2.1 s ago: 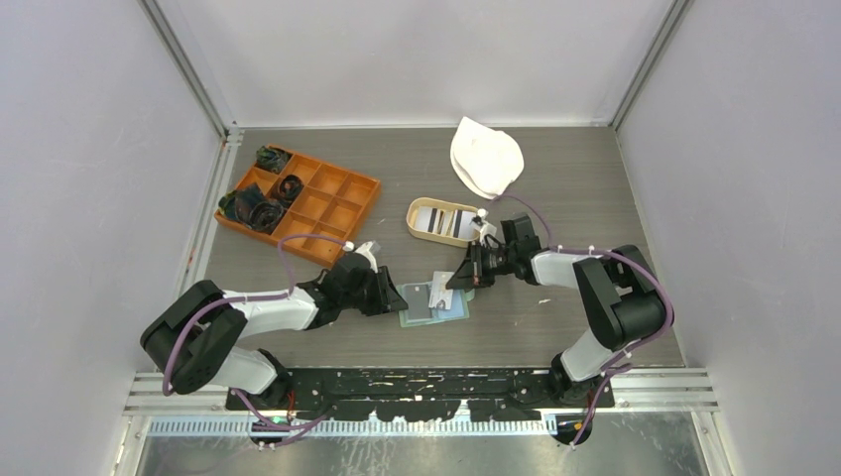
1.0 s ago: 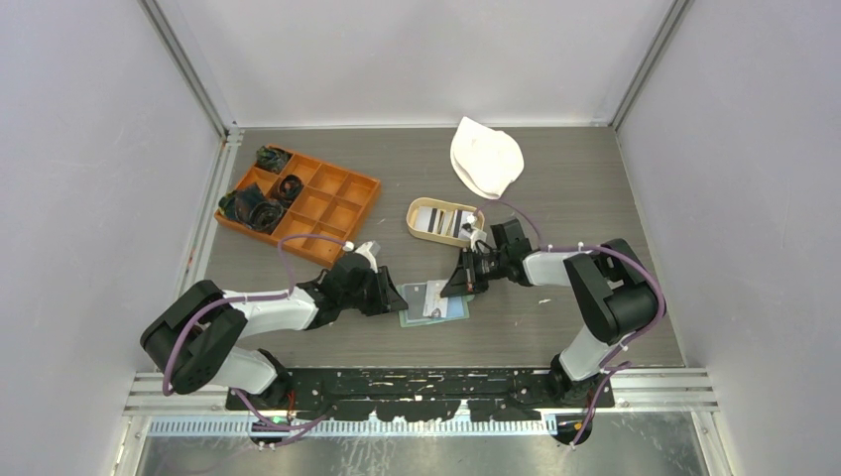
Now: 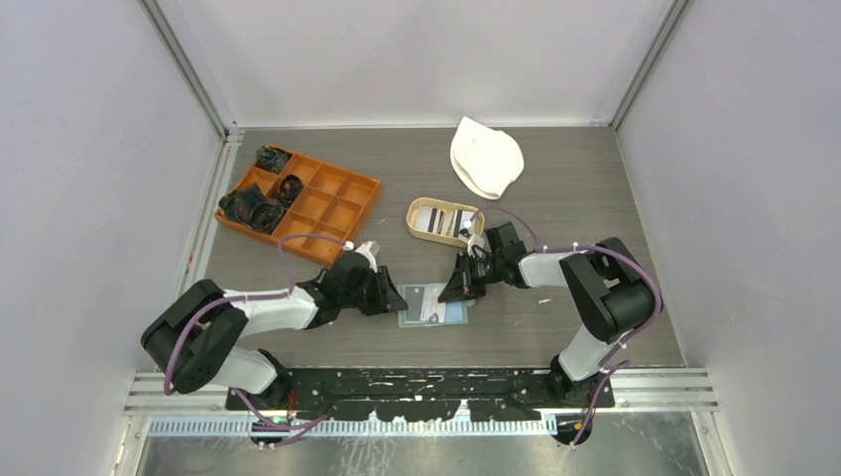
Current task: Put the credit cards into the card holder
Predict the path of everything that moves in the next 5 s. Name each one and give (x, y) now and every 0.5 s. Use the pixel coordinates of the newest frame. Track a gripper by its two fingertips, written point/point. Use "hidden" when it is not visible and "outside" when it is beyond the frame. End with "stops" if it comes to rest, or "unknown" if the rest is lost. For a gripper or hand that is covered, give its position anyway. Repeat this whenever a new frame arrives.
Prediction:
green card holder with blue sleeves: (434, 305) (434, 305) (436, 306) (441, 305) (446, 305) (448, 304) (451, 301) stops
robot's left gripper: (398, 308)/(406, 306) (398, 308)/(407, 306) (401, 307)/(409, 305) (401, 307)/(409, 305) (405, 308)/(409, 307) (413, 309)/(416, 308) (411, 312)/(414, 311) (411, 313)/(414, 312) (421, 312)/(425, 311) (423, 312)/(426, 311) (409, 304)/(414, 304)
robot's right gripper: (440, 300)/(440, 300) (436, 300)/(436, 300) (427, 300)/(433, 302) (431, 299)/(442, 299) (433, 300)/(444, 300) (427, 298)/(443, 298) (433, 294)/(453, 289) (456, 286)/(456, 286) (454, 294)/(454, 294) (451, 297)/(451, 297) (456, 277)/(457, 277)

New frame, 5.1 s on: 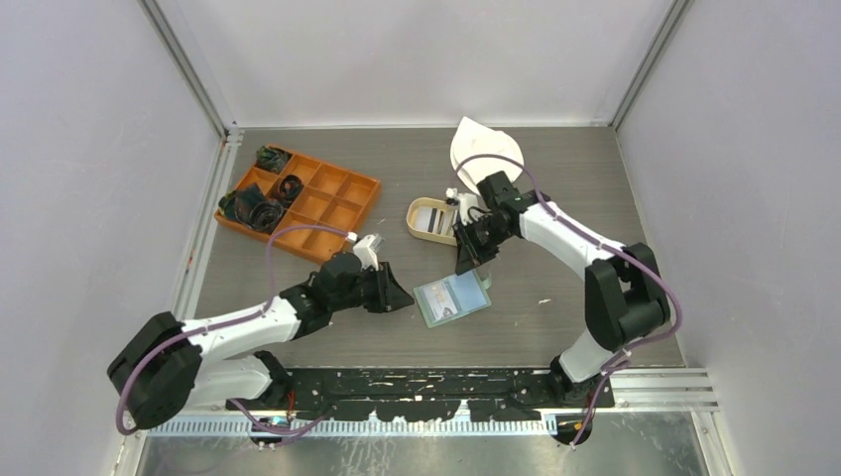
beige oval tray of cards: (445, 222) (445, 222) (445, 222) (445, 222) (448, 223) (450, 225) (455, 226) (461, 227) stops
robot's left gripper: (408, 300)/(413, 300) (383, 273)/(405, 280) (413, 236)/(432, 240) (436, 220)/(451, 216) (448, 223)/(459, 220) (458, 229)/(465, 226) (470, 221)/(474, 218) (474, 225)/(479, 221) (483, 224)/(486, 221) (488, 230)/(493, 226) (489, 231)/(497, 228)
robot's right gripper: (457, 272)/(458, 272) (471, 234)/(497, 214) (476, 219)/(494, 218) (486, 217)/(503, 220) (485, 220)/(502, 224) (485, 222)/(502, 226) (485, 223)/(501, 227) (485, 225)/(501, 229) (489, 225)/(504, 229) (502, 221)/(510, 223) (504, 221)/(511, 224)

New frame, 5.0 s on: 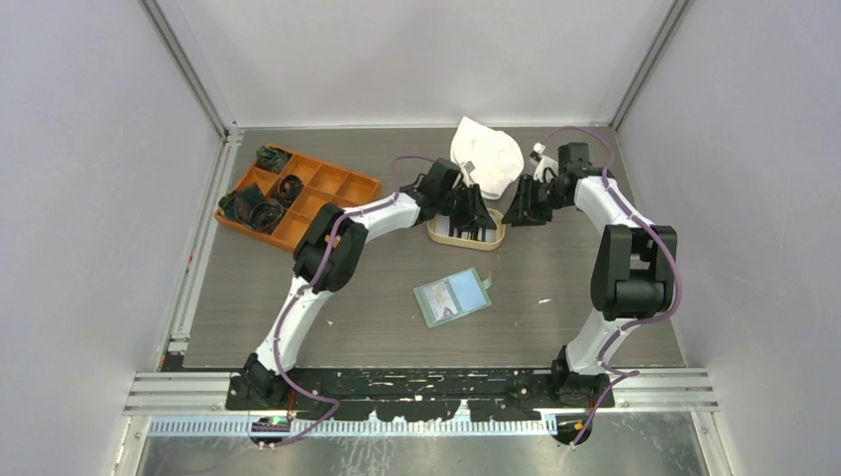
orange credit card with black stripe: hidden hidden hidden hidden (469, 224) (468, 222) (462, 223) (453, 244) (442, 292) (436, 305) (435, 313)
robot's left gripper: (489, 231)/(497, 228) (486, 231)/(488, 230) (473, 224)/(477, 222) (472, 225)/(478, 221) (471, 224)/(477, 221) (468, 222)/(469, 221) (461, 222)/(461, 222) (449, 248)/(450, 248) (435, 298)/(436, 299) (425, 308)/(425, 308) (432, 316)/(433, 317)
robot's right gripper: (504, 221)/(512, 224) (506, 221)/(514, 223) (505, 221)/(512, 223) (504, 221)/(511, 224) (504, 221)/(511, 224) (503, 222)/(510, 224) (500, 224)/(507, 226) (498, 219)/(505, 219) (494, 221)/(500, 217) (458, 276)/(459, 262) (447, 307)/(444, 294)

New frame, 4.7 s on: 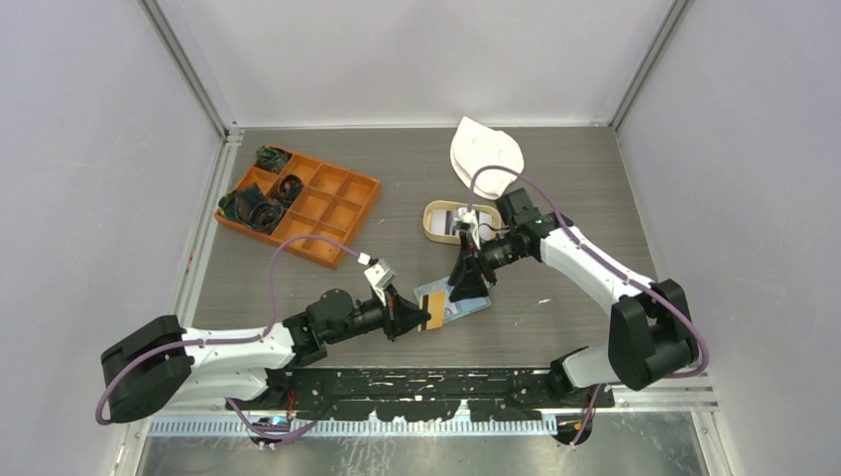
orange credit card with black stripe: (434, 312) (434, 312) (434, 312) (435, 314) (434, 312) (434, 295) (436, 289) (436, 291) (432, 294) (433, 298) (436, 300)
robot's left gripper: (429, 312)/(429, 312) (435, 318)/(435, 319) (428, 310)/(433, 320) (429, 307)/(430, 311) (429, 303)/(429, 303) (428, 287)/(429, 286) (427, 277)/(428, 277) (428, 281)/(428, 281) (423, 285)/(424, 285) (424, 290)/(425, 289) (429, 293)/(430, 292)
robot's right gripper: (449, 298)/(447, 283) (445, 304)/(444, 301) (442, 301)/(442, 301) (443, 305)/(443, 305) (453, 301)/(453, 281) (485, 285)/(487, 272) (486, 290)/(486, 283) (478, 294)/(478, 288) (475, 298)/(475, 293) stops

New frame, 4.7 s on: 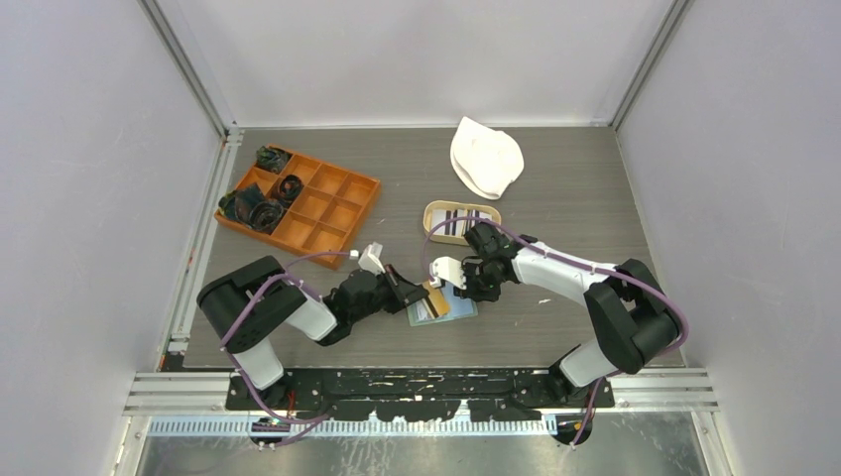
orange credit card with black stripe: (435, 300) (437, 301) (440, 302) (442, 302) (444, 302) (447, 300) (451, 300) (455, 300) hidden hidden (459, 298)
robot's left gripper: (427, 291)/(427, 291) (430, 294)/(430, 293) (431, 294)/(432, 293) (433, 294)/(434, 294) (436, 294)/(436, 293) stops
robot's right gripper: (475, 300)/(474, 295) (474, 300)/(474, 295) (474, 300)/(474, 295) (474, 301)/(473, 296) (474, 301)/(473, 296) (472, 300)/(472, 290) (438, 308)/(438, 307) (429, 305)/(429, 304) (435, 301)/(434, 300) (438, 300)/(438, 298) (449, 292)/(449, 291)

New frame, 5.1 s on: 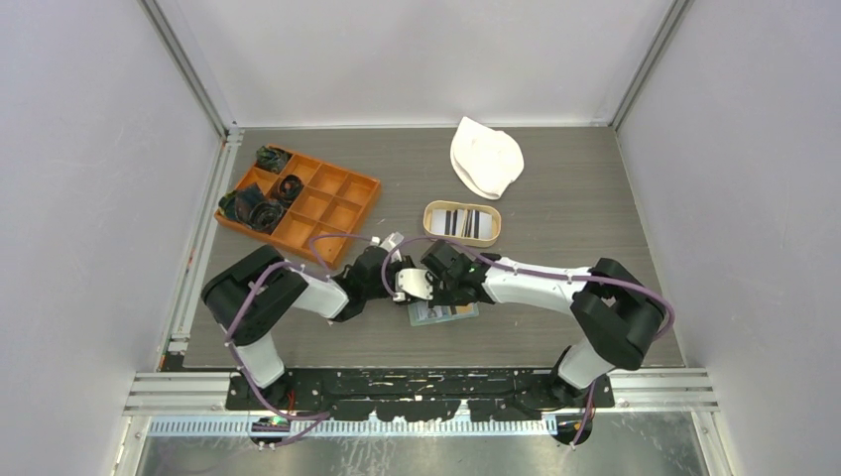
orange credit card with black stripe: (459, 298) (459, 298) (459, 298) (459, 298) (458, 298) (455, 298) (449, 296) (444, 296) (441, 297) (437, 298) (430, 299)
robot's left gripper: (436, 293)/(439, 292) (422, 285)/(425, 285) (399, 289)/(408, 292) (411, 295)/(418, 297) (418, 298)/(424, 298) (420, 301)/(424, 301) (422, 301)/(426, 301) (424, 298)/(429, 298) (428, 299)/(432, 299) (424, 301)/(432, 301) (419, 303)/(427, 304)
robot's right gripper: (451, 293)/(451, 292) (455, 278)/(457, 273) (456, 288)/(459, 285) (462, 291)/(468, 288) (464, 293)/(471, 290) (461, 293)/(466, 291) (455, 290)/(459, 289) (448, 289)/(453, 290) (444, 286)/(448, 288) (438, 288)/(442, 290) (429, 293)/(436, 298)

